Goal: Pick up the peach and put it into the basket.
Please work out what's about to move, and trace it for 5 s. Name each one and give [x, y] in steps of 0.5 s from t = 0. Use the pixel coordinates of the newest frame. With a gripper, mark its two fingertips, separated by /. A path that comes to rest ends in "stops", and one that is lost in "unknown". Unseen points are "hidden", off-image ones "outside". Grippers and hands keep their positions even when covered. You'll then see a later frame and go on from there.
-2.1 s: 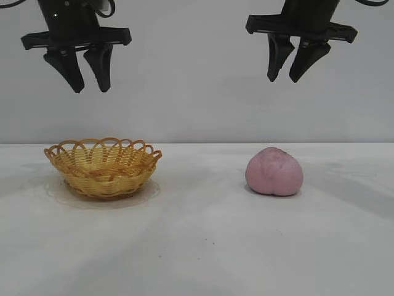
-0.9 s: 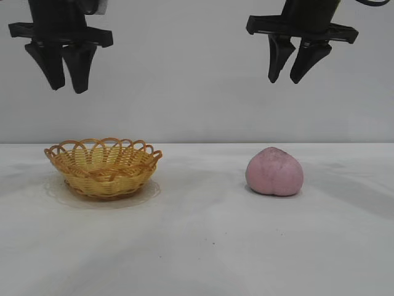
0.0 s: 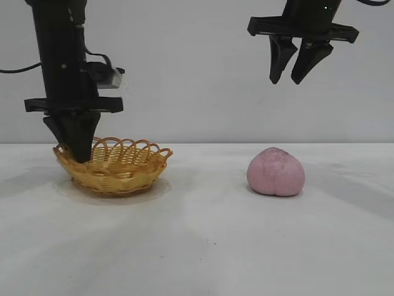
yellow wicker basket: [113, 167] [146, 172] [151, 177] [157, 182] stops
left gripper: [76, 160]/[83, 162] [75, 174]/[88, 165] [77, 181]/[96, 168] [79, 188]/[103, 170] [73, 189]/[101, 167] [58, 158]/[85, 139] outside outside outside outside outside
right gripper: [274, 83]/[296, 83] [275, 84]/[297, 85] [275, 84]/[297, 85] [275, 84]/[297, 85] [275, 84]/[297, 85] [275, 84]/[297, 85] [275, 85]/[297, 85] [276, 86]/[298, 87] [277, 88]/[299, 88] [278, 89]/[301, 89] [279, 93]/[302, 93]

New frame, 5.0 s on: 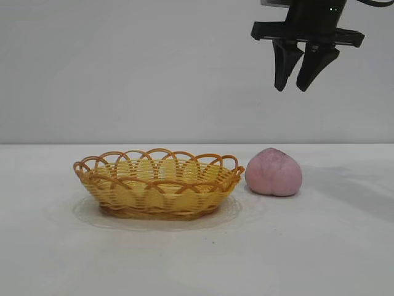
pink peach: [274, 173] [273, 173] [273, 174] [237, 172] [191, 169] [161, 169] [161, 174] stops
right gripper: [280, 91]/[302, 91] [275, 121]/[298, 124] [270, 152]/[294, 157] [235, 159]/[256, 161] [191, 158]/[207, 157] [160, 136]/[180, 136] [179, 89]/[217, 97] [332, 107]/[367, 105] [341, 86]/[378, 86] outside outside

